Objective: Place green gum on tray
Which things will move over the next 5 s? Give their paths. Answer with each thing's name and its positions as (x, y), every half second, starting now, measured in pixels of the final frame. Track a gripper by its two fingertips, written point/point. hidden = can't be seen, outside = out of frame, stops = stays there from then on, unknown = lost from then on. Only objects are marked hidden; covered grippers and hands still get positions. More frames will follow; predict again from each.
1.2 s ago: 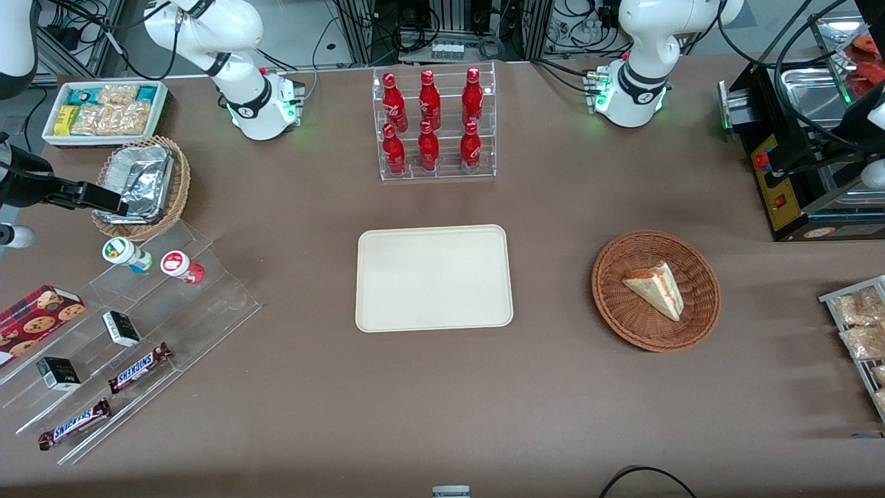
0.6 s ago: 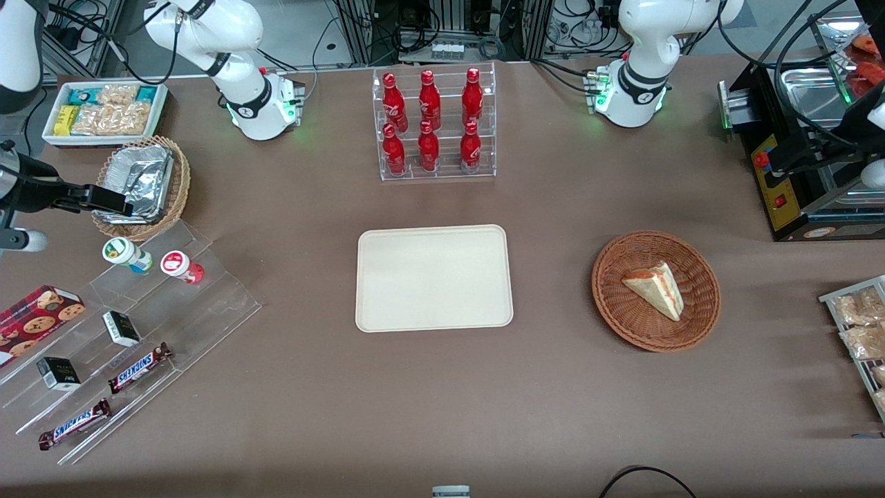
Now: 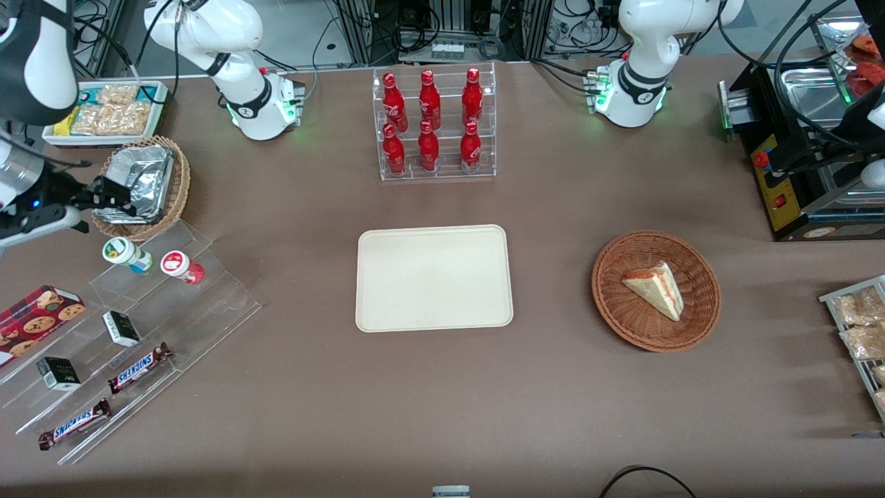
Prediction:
green and white gum bottle: (127, 253) (127, 253) (127, 253) (127, 253) (127, 253) (127, 253) (124, 247) (184, 236) (303, 230) hidden hidden
gripper: (90, 229)/(134, 213) (90, 241)/(131, 219) (95, 259)/(135, 236) (97, 265)/(136, 242) (102, 266)/(139, 243) (112, 263)/(135, 249) (99, 255)/(123, 238) (159, 243)/(185, 227) (283, 233)/(311, 223) (379, 248)/(405, 246) (419, 255)/(442, 254)

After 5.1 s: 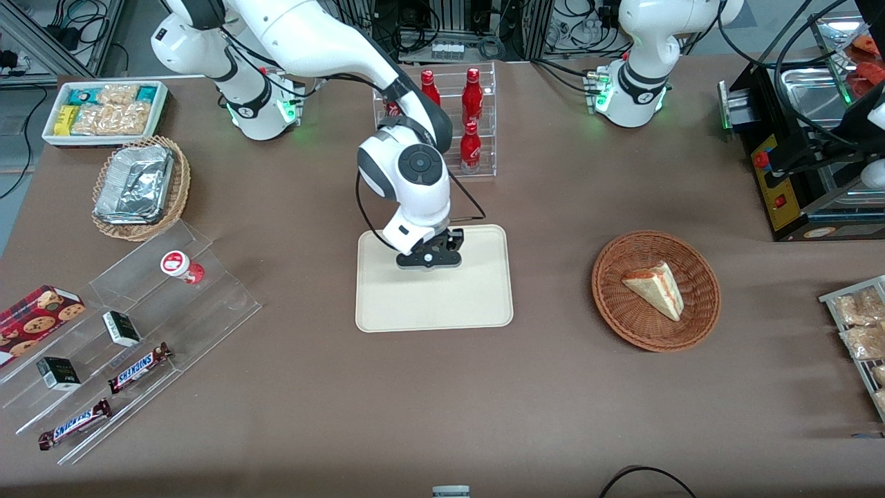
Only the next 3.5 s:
gripper: (421, 255)/(444, 254) (424, 257)/(447, 257) (425, 255)/(449, 257) (414, 254)/(451, 256) (377, 244)/(418, 248) (278, 221)/(323, 224) (175, 198)/(221, 198) (110, 204)/(156, 206)

